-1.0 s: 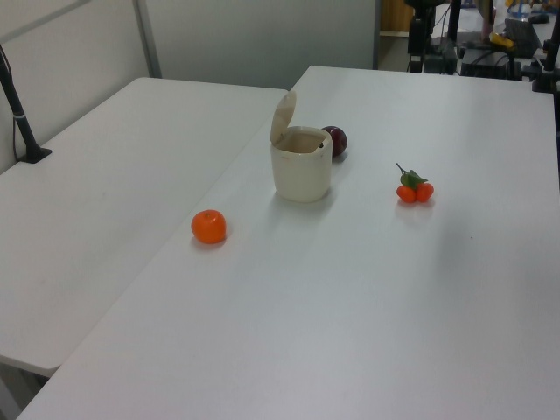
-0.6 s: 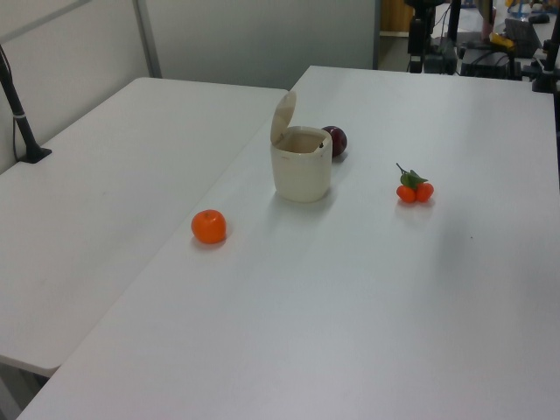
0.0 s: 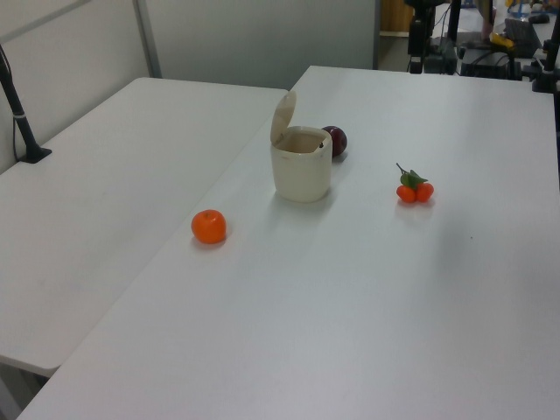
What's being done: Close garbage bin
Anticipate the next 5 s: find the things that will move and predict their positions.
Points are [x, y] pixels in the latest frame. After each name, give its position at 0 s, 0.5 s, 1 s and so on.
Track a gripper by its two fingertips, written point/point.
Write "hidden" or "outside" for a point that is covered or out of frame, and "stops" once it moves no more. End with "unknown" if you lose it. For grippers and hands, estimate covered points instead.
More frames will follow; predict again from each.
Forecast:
cream garbage bin lid: [283, 117] [283, 117] [283, 117] [283, 117] [283, 117] [283, 117] [284, 118] [292, 123] [298, 133] [300, 139] [301, 140]
gripper: [423, 56]/[415, 73] [419, 69]/[418, 71] [410, 72]/[410, 72] [354, 69]/[354, 69] [306, 73]/[306, 73] [283, 74]/[283, 74] [279, 88]/[279, 88] [294, 113]/[294, 113] [309, 126]/[308, 126] [315, 140]/[315, 140] [315, 141]/[315, 141]

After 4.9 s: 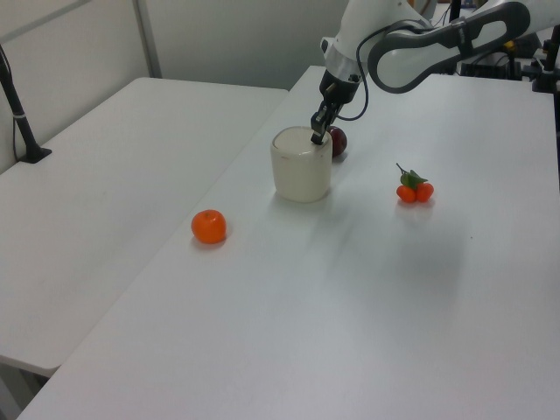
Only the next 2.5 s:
gripper: [315, 141]/[315, 141] [315, 141]/[315, 141] [328, 119]/[328, 119] [392, 90]/[392, 90] [421, 71]/[418, 76] [429, 55]/[417, 73]

